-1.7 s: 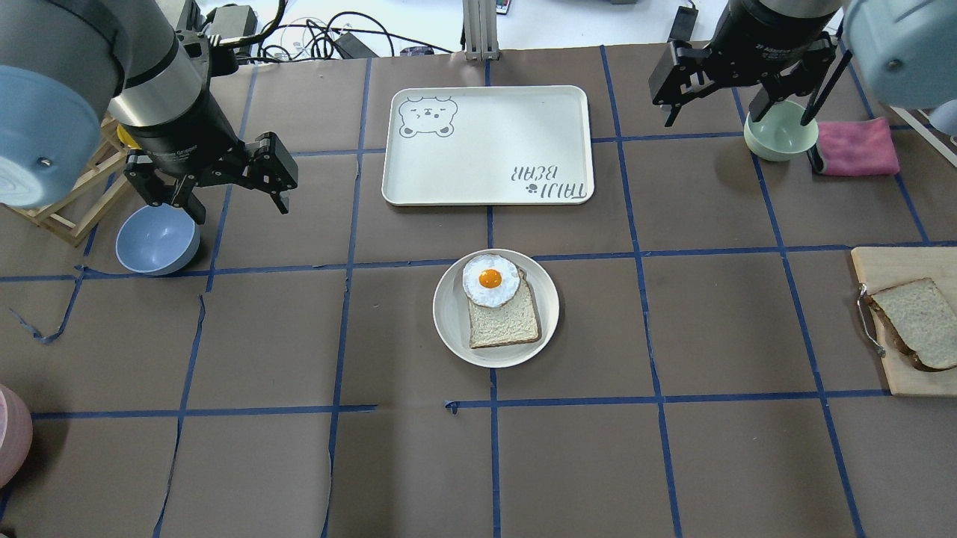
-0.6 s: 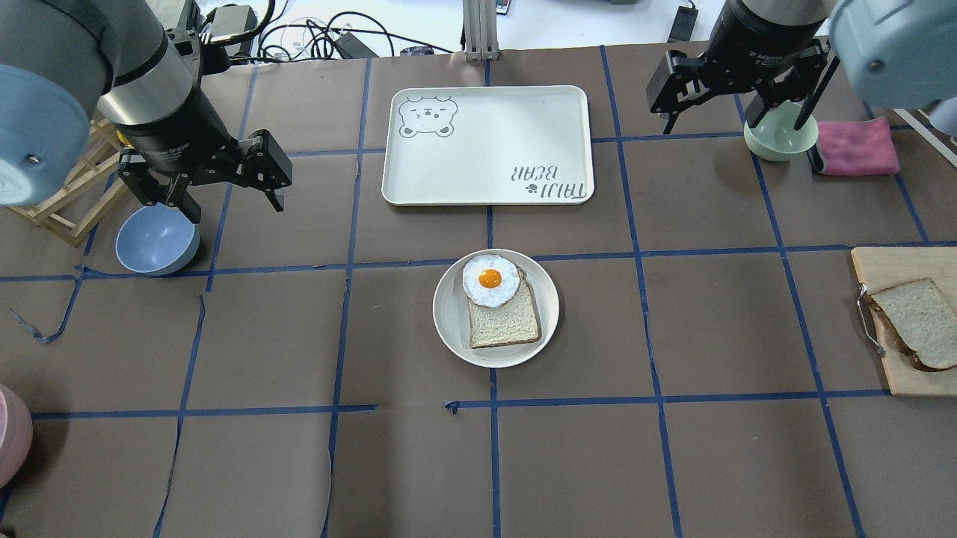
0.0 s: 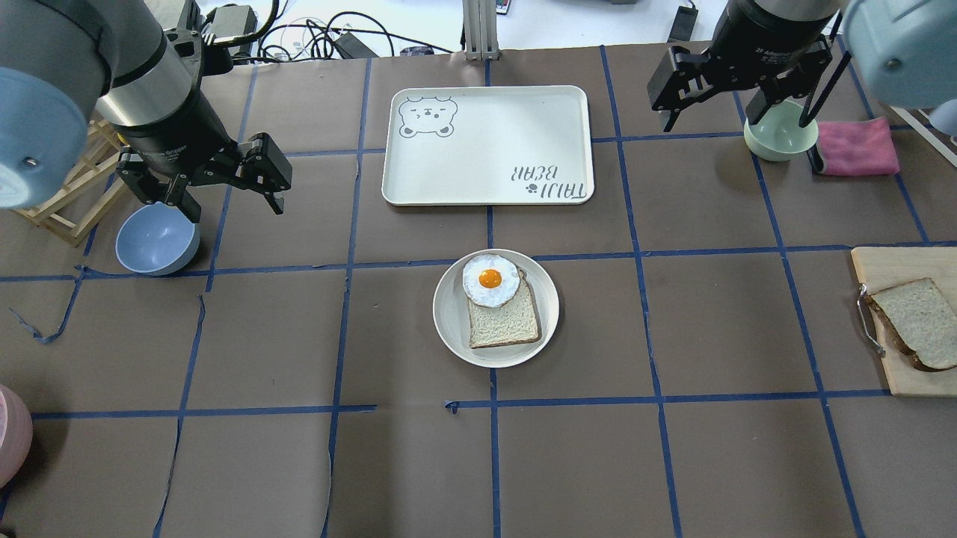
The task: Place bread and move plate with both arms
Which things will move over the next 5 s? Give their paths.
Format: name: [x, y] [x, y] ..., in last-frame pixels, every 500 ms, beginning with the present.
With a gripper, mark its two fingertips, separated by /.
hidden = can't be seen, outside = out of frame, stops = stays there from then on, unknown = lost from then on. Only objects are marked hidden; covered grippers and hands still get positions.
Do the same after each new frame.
robot's right gripper: [668, 124]/[748, 118] [687, 121]/[768, 113] [765, 126]/[843, 117] [867, 200]/[930, 194] [915, 267]/outside [927, 286]/outside [932, 288]/outside [936, 298]/outside [938, 304]/outside [945, 306]/[951, 306] [952, 303]/[952, 303]

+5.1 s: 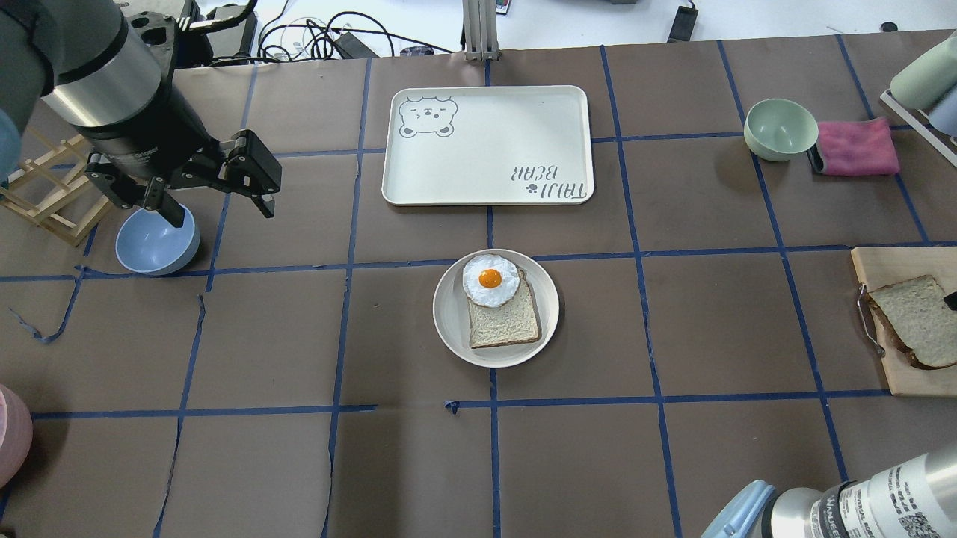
bread slice with dark crust: [918, 320] [913, 293] [886, 256] [704, 227] [509, 264] [482, 307] stops
robot's left gripper: [187, 220]/[270, 211] [191, 233]/[272, 223] [188, 233]/[270, 223] [191, 240]/[272, 231] [192, 241]/[273, 231] [191, 241]/[272, 232] [192, 241]/[273, 231] [194, 240]/[275, 231] [198, 237]/[276, 227] [223, 240]/[297, 225] [299, 255]/[361, 233]
robot's right gripper: [954, 301]/[955, 301] outside [925, 230]/[926, 230] [735, 195]/[736, 195] [535, 244]/[536, 244] [505, 287]/[506, 287] [514, 285]/[516, 285] [521, 265]/[560, 264] [569, 170]/[630, 166] [637, 147]/[713, 141] [652, 138]/[732, 132]

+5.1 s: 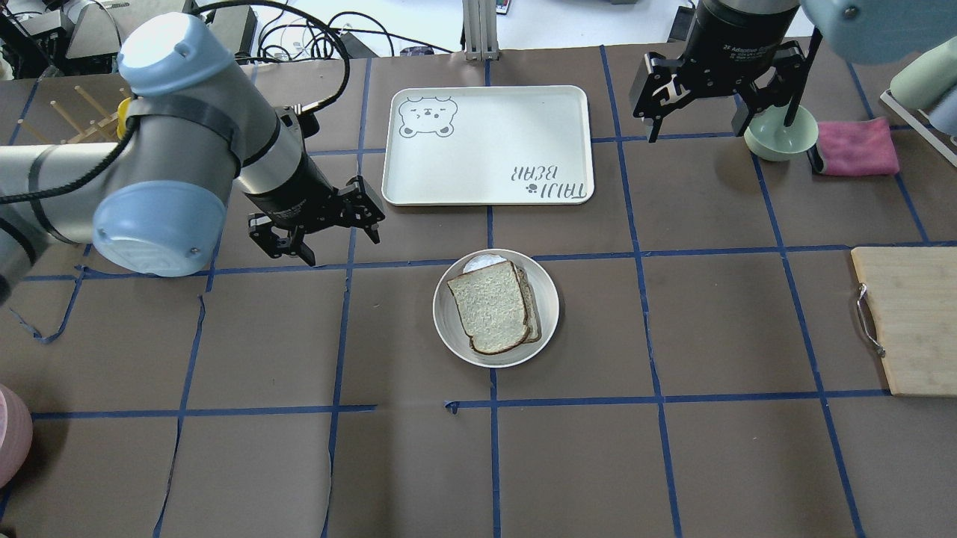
bread slice with dark crust: [489, 308] [489, 308] [489, 308] [489, 308] [487, 306] [487, 306] [487, 306] [488, 308] [488, 297] [487, 259] [486, 213]
round white plate: [495, 308] [495, 308] [495, 308] [495, 308] [495, 308] [495, 308] [495, 308] [496, 308] [498, 296] [498, 260] [497, 214]
pale bread slice: [502, 309] [502, 309] [502, 309] [502, 309] [502, 309] [502, 309] [502, 309] [503, 311] [504, 300] [504, 262] [503, 216]
fried egg: [490, 279] [490, 279] [490, 279] [490, 279] [490, 279] [490, 279] [490, 279] [493, 280] [496, 269] [493, 233] [492, 189]
robot's left gripper: [315, 261]/[373, 240] [363, 302]/[413, 285] [398, 328]/[443, 313] [424, 345]/[466, 331] [430, 344]/[462, 334] [423, 337]/[453, 328] [425, 341]/[453, 331] [440, 337]/[442, 336] [440, 317]/[442, 316] [444, 293]/[446, 292] [432, 224]/[434, 222]

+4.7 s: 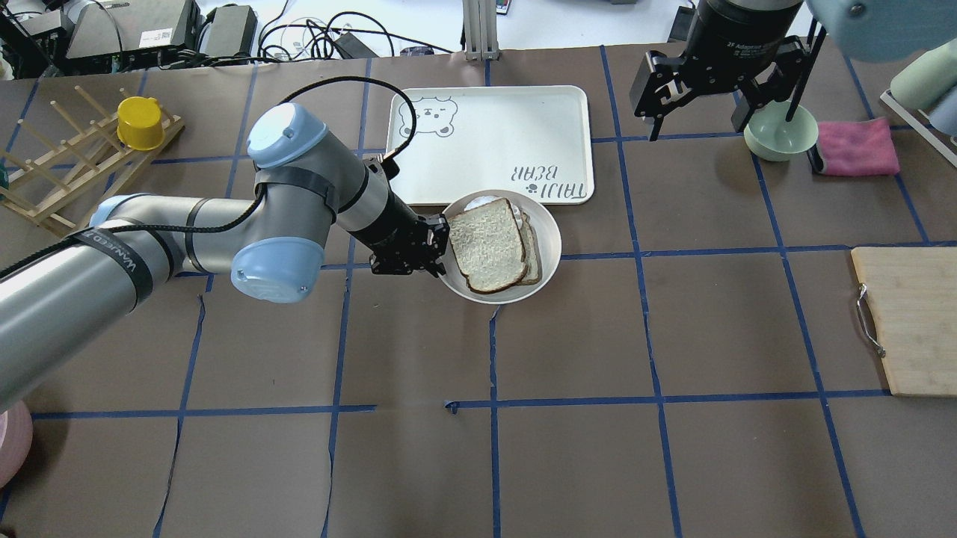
bread slice with dark crust: [486, 245] [486, 195] [486, 145] stops
round white plate: [498, 247] [497, 195] [497, 145] stops
pale bread slice: [504, 248] [502, 198] [501, 148] stops
fried egg: [492, 220] [493, 171] [493, 123] [495, 122] [496, 124] stops
robot's left gripper: [439, 273]/[441, 272] [433, 203]/[435, 202] [440, 166]/[442, 165] [447, 149]/[449, 148] [448, 164]/[450, 163] [429, 165]/[452, 154] [371, 145]/[421, 133] [326, 144]/[385, 134] [303, 179]/[368, 167] [279, 210]/[347, 197] [253, 218]/[324, 209]

